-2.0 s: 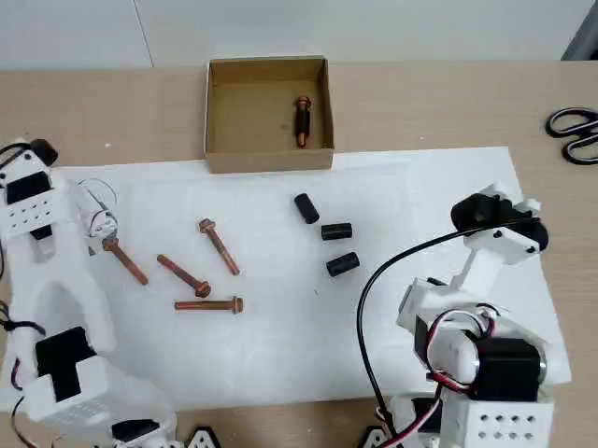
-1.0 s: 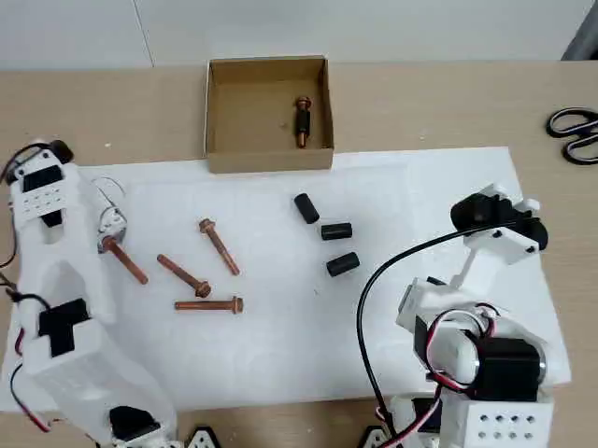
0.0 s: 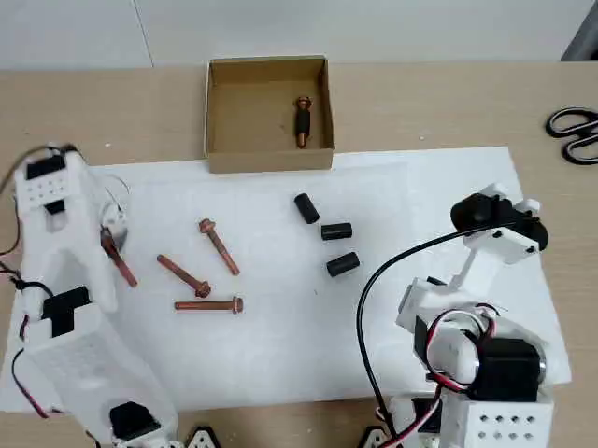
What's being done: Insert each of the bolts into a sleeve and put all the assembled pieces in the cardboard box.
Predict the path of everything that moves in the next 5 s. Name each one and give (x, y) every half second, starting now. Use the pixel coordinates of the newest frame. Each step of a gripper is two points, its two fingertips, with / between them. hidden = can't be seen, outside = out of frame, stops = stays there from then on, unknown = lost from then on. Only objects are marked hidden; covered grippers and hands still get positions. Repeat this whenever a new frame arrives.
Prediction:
copper bolt: (120, 262) (119, 203) (162, 206) (159, 235) (172, 264) (211, 271) (238, 284) (255, 295) (264, 305) (270, 317) (273, 321)
black sleeve: (435, 290) (435, 290) (402, 292) (358, 301) (320, 301) (294, 325) (281, 332) stops
left gripper: (106, 254)/(120, 247) (105, 190)/(117, 184) (151, 192)/(165, 187) (141, 223)/(160, 217) (144, 245)/(161, 236) (188, 253)/(205, 246) (218, 264)/(237, 259) (236, 274)/(255, 269) (246, 286)/(266, 283) (252, 300)/(272, 301) (254, 305)/(275, 309)
right gripper: (422, 289)/(445, 295) (422, 289)/(445, 295) (389, 294)/(412, 298) (343, 307)/(368, 303) (303, 306)/(328, 295) (279, 333)/(303, 319) (266, 341)/(291, 325) (262, 336)/(287, 318) (263, 335)/(285, 314) stops

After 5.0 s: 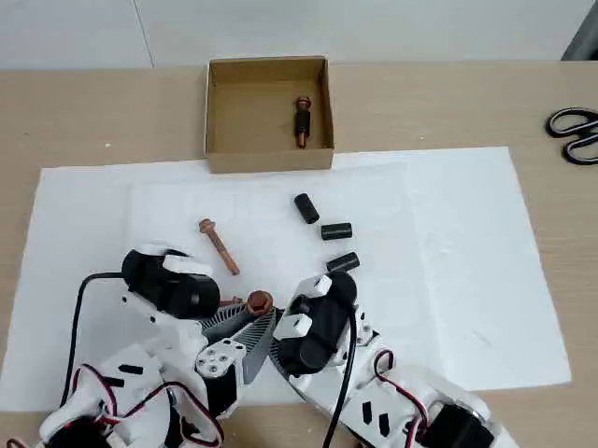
copper bolt: (273, 321) (279, 325) (293, 319) (326, 293) (351, 243) (353, 178) (347, 130) (315, 102) (295, 99) hidden hidden
black sleeve: (279, 329) (282, 328) (293, 319) (325, 291) (351, 241) (353, 174) (347, 127) (315, 98) (294, 95) hidden hidden
left gripper: (254, 305)/(275, 309) (251, 299)/(282, 307) (227, 265)/(255, 271) (158, 214)/(171, 214) (101, 218)/(109, 215) (87, 238)/(96, 236) (72, 250)/(79, 248) stops
right gripper: (267, 336)/(284, 313) (270, 337)/(289, 313) (280, 325)/(301, 306) (309, 290)/(334, 283) (335, 241)/(360, 238) (337, 177)/(363, 177) (334, 127)/(357, 129) (302, 99)/(325, 99) (282, 98)/(304, 96) (275, 98)/(300, 95) (267, 88)/(297, 85)

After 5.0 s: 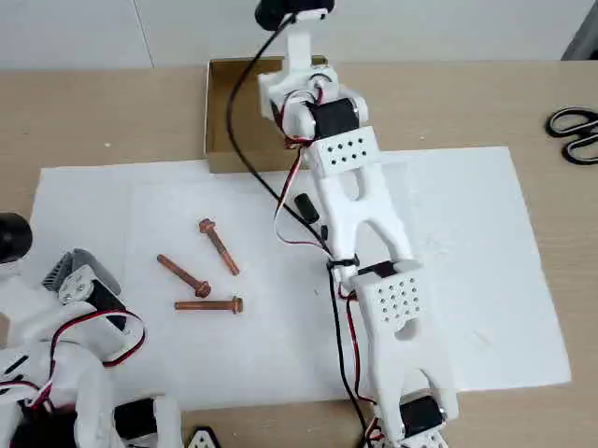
left gripper: (69, 252)/(78, 249) (69, 252)/(78, 249) (69, 252)/(78, 249) (69, 252)/(78, 249) (69, 252)/(78, 249) (69, 252)/(78, 249) (69, 252)/(78, 249) (71, 253)/(78, 250) (64, 240)/(72, 238) (100, 215)/(111, 211) (146, 203)/(158, 196)
right gripper: (267, 88)/(297, 85) (278, 135)/(307, 133) (278, 189)/(306, 181) (286, 207)/(313, 196) (289, 211)/(315, 199) (292, 214)/(317, 202) (295, 213)/(315, 204) (301, 210)/(319, 202) (300, 202)/(319, 195) (310, 196)/(331, 193) (363, 233)/(384, 236)

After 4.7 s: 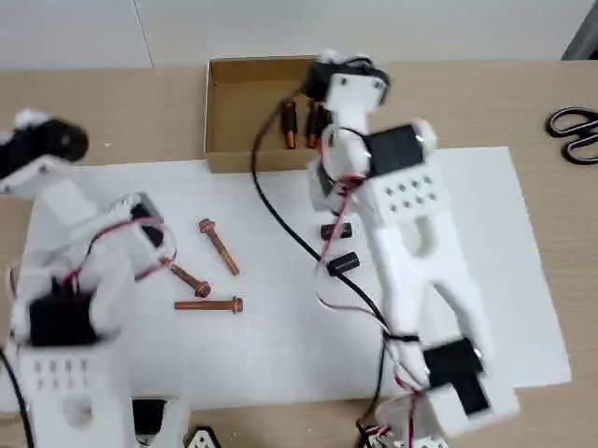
copper bolt: (220, 246) (220, 246) (220, 246) (220, 246) (220, 247) (220, 247) (220, 248) (221, 248) (212, 250) (199, 235) (184, 217)
left gripper: (127, 203)/(139, 197) (158, 204)/(171, 196) (177, 218)/(192, 210) (193, 235)/(210, 227) (198, 242)/(219, 233) (197, 243)/(221, 233) (196, 243)/(224, 233) (197, 245)/(222, 236) (196, 243)/(215, 236) (183, 222)/(200, 216) (166, 197)/(183, 191)
right gripper: (319, 194)/(339, 194) (393, 259)/(414, 264) (415, 274)/(436, 280) (423, 278)/(445, 283) (426, 279)/(448, 285) (426, 280)/(448, 286) (426, 281)/(448, 286) (426, 281)/(448, 287) (426, 281)/(448, 287) (407, 284)/(431, 287) (384, 288)/(410, 287)

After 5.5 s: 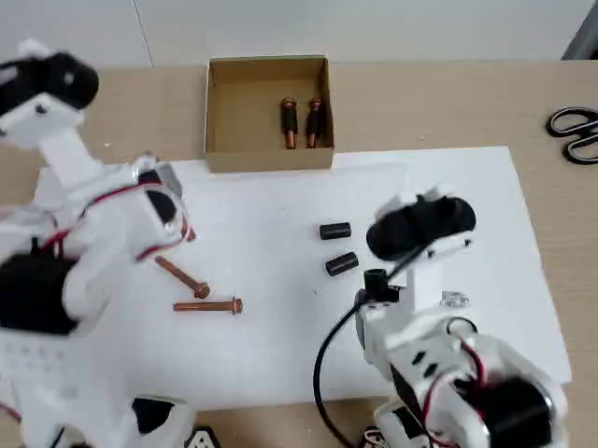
copper bolt: (169, 199) (157, 234) (156, 259) (171, 266) (203, 259) (219, 261) (236, 263) (252, 264) (263, 283) (272, 298) (275, 300)
black sleeve: (377, 285) (347, 273) (319, 268) (294, 273) (294, 291) (288, 294) (282, 297) (277, 301) stops
left gripper: (149, 172)/(166, 165) (134, 213)/(151, 204) (131, 240)/(148, 230) (147, 247)/(163, 237) (181, 245)/(199, 234) (198, 245)/(217, 236) (216, 246)/(235, 239) (233, 246)/(253, 241) (245, 265)/(265, 262) (254, 280)/(280, 284) (247, 273)/(278, 278)
right gripper: (361, 292)/(389, 287) (330, 280)/(358, 272) (302, 275)/(330, 264) (278, 279)/(306, 267) (280, 299)/(306, 282) (274, 301)/(299, 284) (268, 304)/(292, 286) (262, 306)/(285, 287) stops

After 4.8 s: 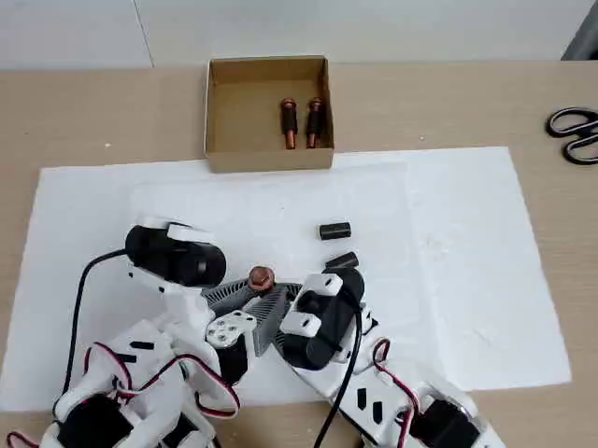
copper bolt: (274, 300) (276, 301) (278, 302) (295, 286) (321, 258) (312, 179) (284, 107) (271, 102) (269, 115) hidden (274, 129)
black sleeve: (278, 303) (278, 303) (279, 302) (295, 284) (321, 256) (312, 177) (283, 104) (270, 99) (269, 111) hidden (274, 126)
left gripper: (253, 281)/(286, 287) (237, 261)/(265, 265) (221, 241)/(245, 242) (190, 224)/(208, 222) (148, 210)/(161, 204) (143, 213)/(155, 207) (144, 215)/(156, 209) (145, 220)/(157, 214) (146, 222)/(158, 217) (147, 231)/(159, 225) (149, 247)/(162, 242)
right gripper: (263, 308)/(286, 286) (263, 306)/(286, 284) (263, 303)/(287, 282) (280, 288)/(304, 271) (307, 263)/(332, 253) (298, 189)/(323, 179) (270, 115)/(294, 106) (258, 109)/(281, 100) (255, 116)/(282, 105) (256, 103)/(284, 92) (278, 143)/(306, 136)

